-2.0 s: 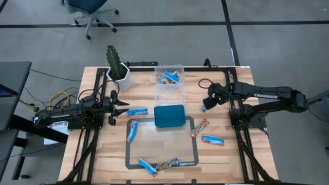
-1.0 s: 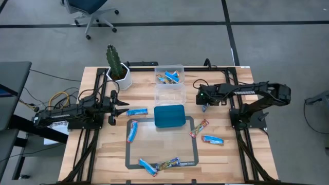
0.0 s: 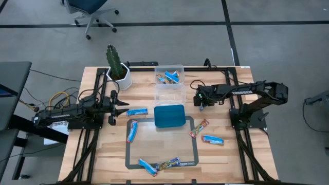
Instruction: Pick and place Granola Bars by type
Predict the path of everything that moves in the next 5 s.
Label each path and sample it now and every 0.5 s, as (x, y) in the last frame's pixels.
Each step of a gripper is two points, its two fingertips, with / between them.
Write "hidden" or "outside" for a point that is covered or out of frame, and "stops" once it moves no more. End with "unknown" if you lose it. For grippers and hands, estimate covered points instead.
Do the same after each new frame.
blue and brown granola bar: (204, 103) hidden hidden hidden hidden (170, 97) stops
robot's right gripper: (203, 104)/(204, 104) (196, 87)/(196, 87) (180, 87)/(180, 87) (172, 93)/(172, 92) (173, 95)/(173, 93) (171, 95)/(171, 91) (178, 104)/(179, 100) (197, 137)/(196, 133) (206, 152)/(204, 147) (194, 152)/(192, 147) (182, 160)/(177, 152)

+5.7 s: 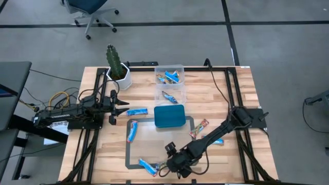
yellow and navy granola bar: (168, 164) (168, 164) (166, 163) (165, 145) (167, 116) (169, 87) (168, 83) hidden (164, 97) stops
robot's right gripper: (174, 166)/(169, 159) (172, 164)/(170, 160) (172, 162)/(171, 161) (162, 145)/(161, 144) (161, 104)/(161, 103) (170, 86)/(170, 85) (172, 84)/(172, 83) (170, 93)/(170, 92) (169, 97)/(170, 95) (168, 96)/(170, 92) (165, 105)/(165, 99)

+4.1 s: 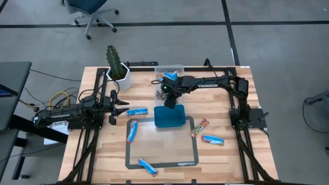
robot's right gripper: (169, 98)/(171, 94) (168, 96)/(169, 91) (166, 106)/(165, 101) (188, 112)/(187, 108) (204, 120)/(202, 116) (204, 122)/(203, 118) (207, 121)/(205, 118) stops

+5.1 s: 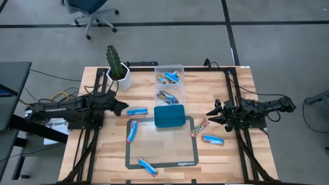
light blue granola bar: (137, 112) (137, 112) (137, 112) (137, 112) (137, 111) (137, 111) (142, 103) (147, 91) (161, 84) (168, 86) (168, 92)
robot's left gripper: (127, 104)/(129, 106) (137, 108)/(138, 112) (136, 107)/(137, 113) (136, 108)/(137, 114) (136, 109)/(136, 113) (136, 111)/(136, 111) (143, 105)/(143, 105) (146, 89)/(146, 89) (161, 83)/(161, 84) (169, 89)/(169, 89) (167, 96)/(167, 96)

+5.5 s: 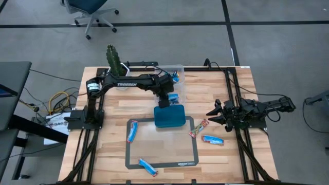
robot's left gripper: (167, 94)/(168, 98) (161, 85)/(163, 90) (147, 96)/(149, 99) (126, 113)/(129, 114) (131, 124)/(134, 125) (136, 127)/(138, 129) (138, 124)/(141, 125) (131, 129)/(134, 130) (129, 130)/(135, 133) (132, 130)/(137, 133) (133, 131)/(134, 132)

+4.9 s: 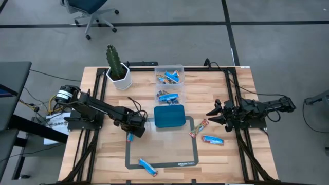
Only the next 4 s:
light blue granola bar: (132, 131) (140, 120) (148, 110) (160, 103) (165, 108) (168, 114) stops
robot's left gripper: (132, 131)/(134, 132) (137, 124)/(138, 125) (147, 105)/(148, 106) (162, 102)/(163, 104) (167, 106)/(167, 108) (167, 109)/(167, 112) (167, 108)/(167, 113) (144, 121)/(143, 126) (126, 128)/(124, 133)

